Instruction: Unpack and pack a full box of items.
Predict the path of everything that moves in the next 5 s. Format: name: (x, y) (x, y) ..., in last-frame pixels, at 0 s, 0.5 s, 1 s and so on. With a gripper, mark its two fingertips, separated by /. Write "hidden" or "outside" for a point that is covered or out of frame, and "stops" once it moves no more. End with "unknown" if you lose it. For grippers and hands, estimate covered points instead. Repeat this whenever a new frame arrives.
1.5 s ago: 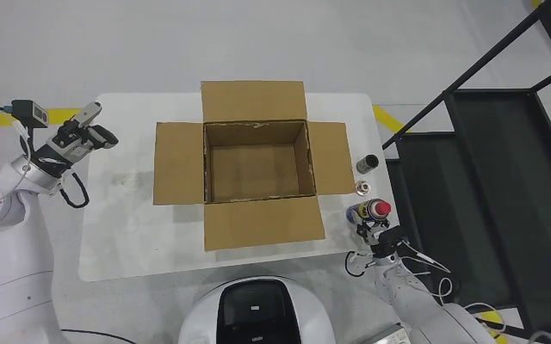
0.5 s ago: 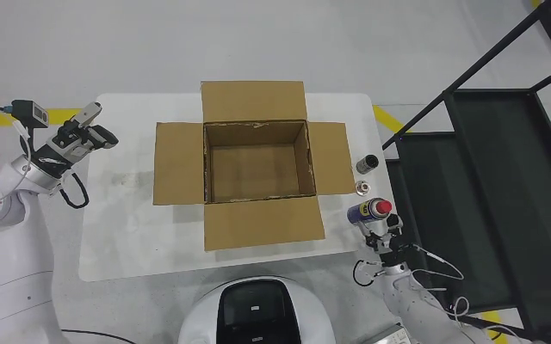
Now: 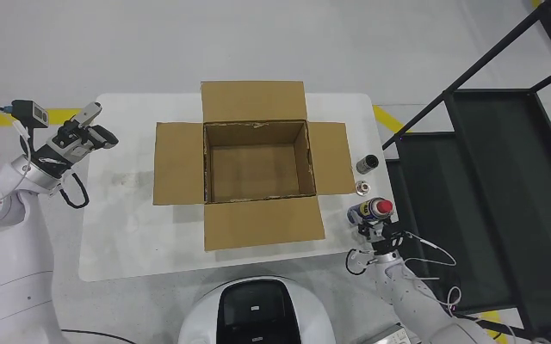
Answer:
spray can with red cap: (369, 211) (378, 205) (386, 200) (356, 174) (348, 172) (316, 165) (268, 160) (265, 174) (255, 190) stops
robot's right gripper: (349, 210)/(382, 201) (364, 204)/(381, 197) (369, 202)/(390, 188) (334, 182)/(354, 162) (334, 182)/(355, 162) (294, 183)/(306, 157) (264, 180)/(267, 156) (265, 192)/(266, 163) (260, 175)/(274, 125) (329, 197)/(357, 154) (330, 198)/(358, 155)

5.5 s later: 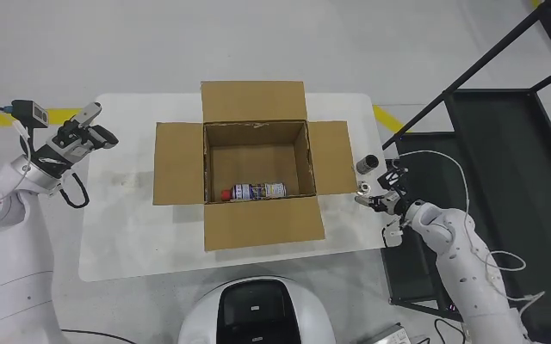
small silver metal flange: (362, 187) (362, 187) (363, 187) (363, 187) (368, 185) (373, 179) (344, 153) (281, 148) (250, 157) (249, 168) (250, 179)
robot's right gripper: (354, 200)/(384, 178) (352, 193)/(377, 180) (353, 189)/(371, 181) (354, 187)/(365, 181) (364, 182)/(365, 181) (373, 178)/(375, 177) (342, 150)/(343, 148) (269, 150)/(270, 147) (244, 156)/(245, 154) (238, 168)/(251, 139) (292, 166)/(312, 124)

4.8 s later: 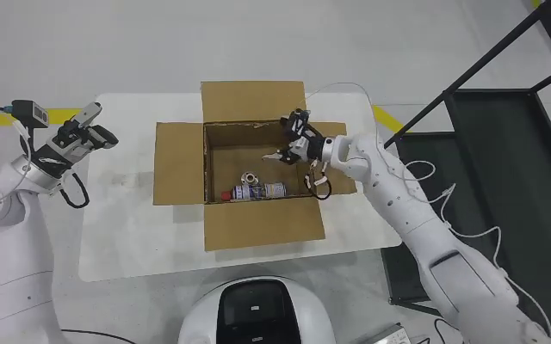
gray metal tube: hidden (367, 164) (367, 164) (367, 164) (367, 164) (365, 155) (363, 130) (300, 139) (281, 154) (279, 165) (277, 168)
robot's left gripper: (116, 129)/(97, 105) (116, 129)/(97, 105) (116, 129)/(97, 105) (116, 129)/(97, 105) (116, 129)/(97, 105) (116, 129)/(97, 105) (116, 129)/(97, 105) (116, 129)/(97, 105) (116, 129)/(97, 105) (129, 140)/(126, 115) (154, 147)/(154, 124)
robot's right gripper: (263, 162)/(280, 121) (345, 171)/(374, 141) (363, 168)/(396, 153) (351, 171)/(382, 158) (349, 165)/(375, 156) (352, 158)/(363, 153) (364, 127)/(377, 119) (280, 150)/(288, 135) (265, 161)/(273, 148) (262, 170)/(279, 142) (280, 180)/(297, 141)

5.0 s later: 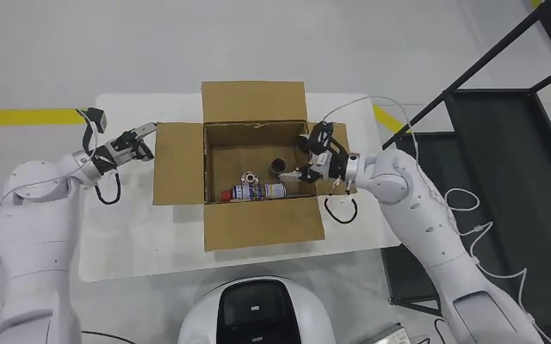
robot's left gripper: (154, 147)/(154, 124) (175, 130)/(167, 108) (208, 120)/(206, 102) (237, 136)/(249, 123) (235, 137)/(252, 132) (218, 130)/(231, 121) (196, 109)/(209, 101) (197, 108)/(212, 101) (196, 102)/(223, 104) (208, 98)/(233, 96) (213, 97)/(236, 88)
robot's right gripper: (280, 180)/(297, 141) (284, 183)/(300, 145) (315, 156)/(329, 141) (355, 152)/(363, 159) (362, 151)/(343, 157) (301, 166)/(291, 170) (293, 164)/(290, 168) (293, 164)/(290, 168) (316, 145)/(303, 162) (345, 161)/(327, 187) (345, 175)/(335, 205)

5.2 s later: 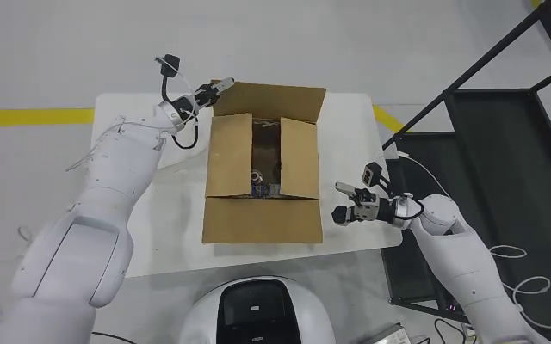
cardboard box: (263, 162) (265, 159) (266, 156) (269, 154) (272, 151) stops
clear tape strip: (164, 170) (165, 170) (168, 172) (172, 178) (176, 183) (178, 185) (178, 185) (178, 185) (178, 185) (181, 183) (187, 180)
robot's left gripper: (216, 91)/(233, 80) (212, 89)/(224, 82) (218, 102)/(227, 100) (216, 100)/(225, 99) (218, 99)/(226, 98) (234, 121)/(245, 123) (234, 132)/(246, 136) (216, 120)/(219, 117) (205, 150)/(213, 145) (204, 166)/(217, 161) (211, 155)/(210, 140)
robot's right gripper: (338, 182)/(331, 213) (316, 194)/(310, 225) (327, 169)/(305, 200) (328, 146)/(300, 173) (313, 138)/(298, 156) (314, 128)/(304, 144) (317, 104)/(309, 126) (314, 102)/(309, 124) stops

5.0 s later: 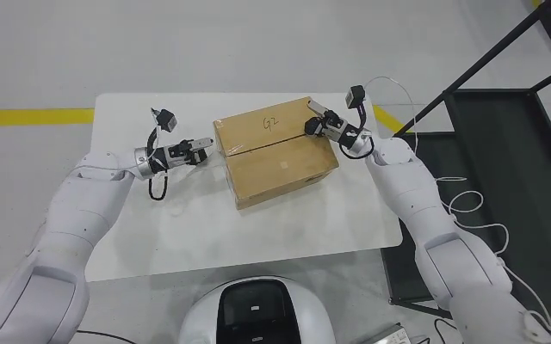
clear tape strip: (187, 180) (195, 175) (203, 172) (211, 170) (219, 168) (228, 163) (236, 158) (232, 149) stops
robot's left gripper: (211, 155)/(210, 140) (221, 145)/(208, 124) (236, 145)/(227, 124) (239, 137)/(233, 116) (243, 137)/(237, 116) (249, 138)/(250, 117) (256, 137)/(264, 116) (258, 128)/(270, 110) (228, 101)/(227, 79) (231, 128)/(225, 107) (235, 145)/(231, 127)

